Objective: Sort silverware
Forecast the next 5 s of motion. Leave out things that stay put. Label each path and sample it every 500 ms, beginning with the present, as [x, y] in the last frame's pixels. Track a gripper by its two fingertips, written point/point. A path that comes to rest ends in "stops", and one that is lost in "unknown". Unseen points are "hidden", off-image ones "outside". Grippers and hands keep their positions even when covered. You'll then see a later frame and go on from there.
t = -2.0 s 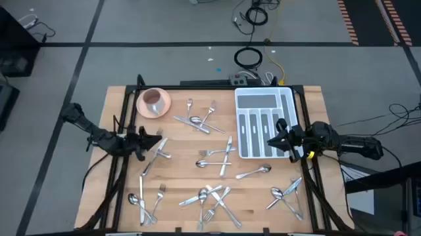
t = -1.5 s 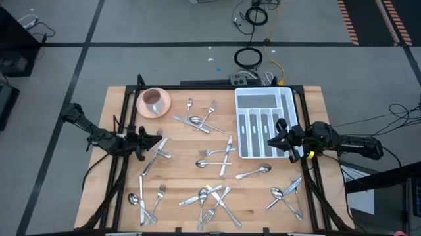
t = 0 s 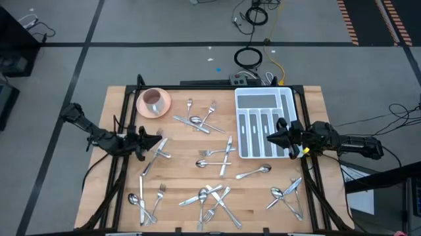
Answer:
robot's left gripper: [163, 138]/[163, 139] [162, 137]/[162, 138] [160, 129]/[160, 129] [155, 119]/[155, 120] [154, 119]/[154, 119] [146, 109]/[146, 109] [153, 117]/[153, 118] [159, 123]/[159, 124] stops
robot's right gripper: [267, 139]/[267, 138] [272, 129]/[272, 128] [277, 119]/[277, 118] [297, 107]/[297, 105] [288, 106]/[288, 104] [257, 111]/[258, 109] [258, 154]/[257, 146] [260, 173]/[258, 166] [258, 176]/[258, 168] [262, 172]/[262, 168] [258, 174]/[258, 173]

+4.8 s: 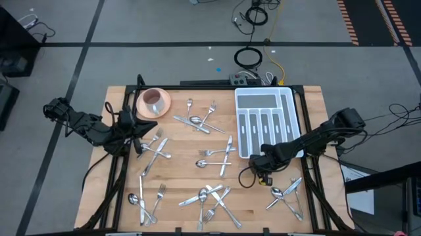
silver spoon: [257, 168] [249, 168] [248, 144] [248, 121] [243, 133] [258, 133] [253, 139] [249, 135] [252, 130] hidden hidden
robot's left gripper: [158, 123]/[159, 124] [158, 123]/[158, 124] [159, 124]/[159, 124] [167, 120]/[168, 121] [186, 116]/[186, 117] [200, 108]/[200, 109] [227, 110]/[227, 110] [233, 114]/[233, 115] [229, 111]/[228, 112] [219, 109]/[220, 110] [218, 112]/[218, 113]
robot's right gripper: [261, 170]/[261, 170] [251, 170]/[251, 170] [252, 119]/[252, 119] [255, 111]/[255, 111] [230, 141]/[230, 141] [272, 127]/[272, 127] [249, 143]/[249, 143] [243, 137]/[243, 137] [252, 132]/[252, 132] [283, 125]/[283, 125] [283, 132]/[283, 132]

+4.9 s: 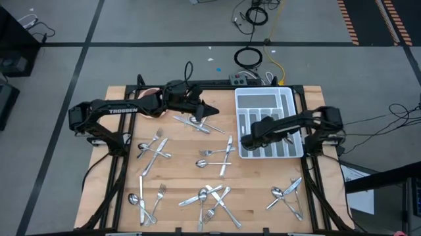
silver spoon: hidden hidden hidden [253, 180] [253, 181] [253, 181] [253, 180] [254, 179] [255, 176] [256, 172] [257, 172]
robot's left gripper: [218, 111]/[219, 112] [217, 116]/[217, 117] [215, 116]/[215, 117] [214, 116]/[214, 118] [210, 124]/[210, 125] stops
robot's right gripper: [284, 132]/[284, 131] [255, 111]/[255, 111] [254, 134]/[254, 134] [257, 181]/[257, 181] [258, 182]/[258, 182] [255, 184]/[255, 180] [261, 180]/[262, 172] [262, 181]/[264, 172] [264, 176]/[268, 168] [265, 172]/[269, 164] [268, 171]/[272, 163]

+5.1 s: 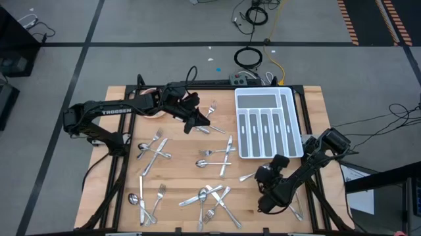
silver spoon: [257, 172] [257, 172] [257, 172] [257, 172] hidden hidden hidden [271, 130] [277, 130] [276, 133] [276, 135]
robot's right gripper: [266, 170]/[270, 162] [264, 174]/[267, 166] [264, 174]/[267, 166] [264, 173]/[267, 165] [270, 165]/[270, 164] [270, 181]/[270, 181] [278, 150]/[278, 150] [280, 115]/[280, 115] [279, 116]/[279, 116] [277, 122]/[277, 122] [279, 125]/[278, 125]

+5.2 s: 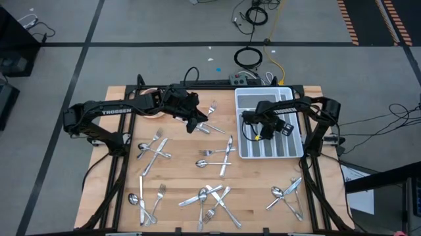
white cutlery tray: [268, 123] [259, 120] stops
robot's left gripper: [207, 118]/[208, 120] [207, 117]/[208, 119] [207, 117]/[208, 119] [207, 117]/[208, 119] [191, 134]/[191, 136] [164, 151]/[164, 154] [159, 151]/[160, 153] [158, 149]/[158, 152] stops
robot's right gripper: [280, 127]/[277, 125] [272, 124]/[268, 120] [259, 127]/[259, 121] [270, 165]/[272, 160] [252, 186]/[254, 181] [232, 191]/[231, 185] [219, 203]/[214, 197] [216, 220]/[209, 209] [213, 218]/[208, 207] [212, 219]/[207, 208] [211, 213]/[210, 211]

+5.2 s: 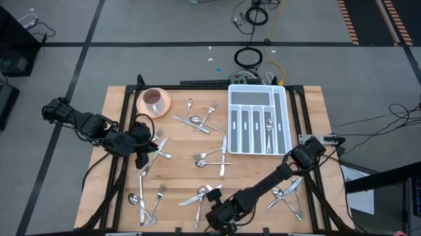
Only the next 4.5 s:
large silver spoon: [200, 205] [218, 181] [225, 158] hidden hidden hidden hidden hidden [222, 186] [222, 186]
silver fork: hidden hidden [235, 167] [235, 163] [228, 189] [224, 208] [228, 201] [236, 174] [243, 147] [250, 134]
robot's left gripper: [158, 147]/[159, 149] [158, 146]/[159, 149] [159, 143]/[160, 146] [159, 143]/[160, 146] [159, 142]/[160, 145] [159, 141]/[160, 144] [159, 141]/[160, 144] [159, 141]/[160, 144] stops
robot's right gripper: [212, 215]/[212, 215] [219, 198]/[219, 198] [230, 161]/[230, 161] [232, 150]/[232, 150] [221, 188]/[221, 188] [207, 206]/[207, 206] [213, 217]/[213, 217] [215, 182]/[215, 182] [241, 139]/[241, 139] [249, 121]/[249, 121]

